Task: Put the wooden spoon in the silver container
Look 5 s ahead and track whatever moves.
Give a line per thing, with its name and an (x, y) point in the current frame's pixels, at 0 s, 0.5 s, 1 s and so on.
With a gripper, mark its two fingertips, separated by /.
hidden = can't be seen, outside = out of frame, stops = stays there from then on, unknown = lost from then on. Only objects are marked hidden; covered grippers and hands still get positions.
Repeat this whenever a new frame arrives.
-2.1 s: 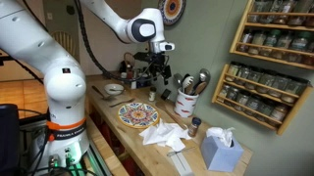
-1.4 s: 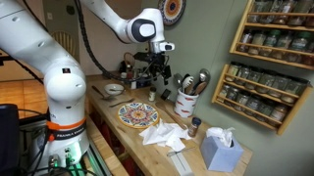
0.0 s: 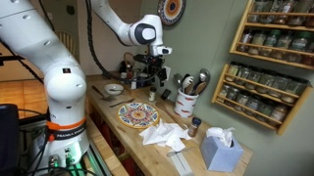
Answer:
wooden spoon: (170, 115) (170, 115) (170, 115) (170, 115) (170, 115) (170, 115) (170, 115) (170, 115) (170, 115) (169, 114) (168, 107)
gripper: (162, 86)/(154, 83) (156, 95)/(152, 90) (156, 100)/(157, 94) (157, 105)/(162, 99) (158, 106)/(164, 100) (161, 108)/(167, 103) (162, 111)/(169, 107) (162, 113)/(170, 110) (164, 113)/(169, 111) (166, 113)/(168, 112) (166, 109)/(168, 108)

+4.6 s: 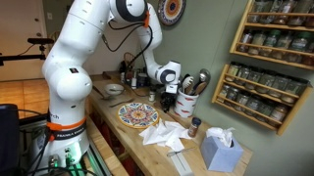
wooden spoon: (169, 114) (167, 106) (165, 98) (158, 80) (157, 66) (167, 64) (177, 69) (181, 79) (183, 81) (184, 87) (184, 88)
gripper: (166, 112)/(168, 112) (166, 107)/(168, 106) (162, 96)/(164, 95) (154, 78)/(156, 77) (154, 63)/(156, 62) (166, 58)/(168, 58) (177, 62)/(180, 61) (183, 70)/(186, 70) (184, 71)/(187, 71) (189, 79)/(192, 79) (186, 79)/(192, 79)

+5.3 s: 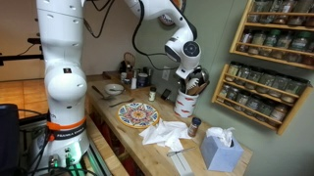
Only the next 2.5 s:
gripper: (183, 76)/(194, 74) (176, 75)/(187, 69) (168, 78)/(176, 69) (162, 83)/(166, 73) (158, 86)/(158, 78) (159, 92)/(153, 84)

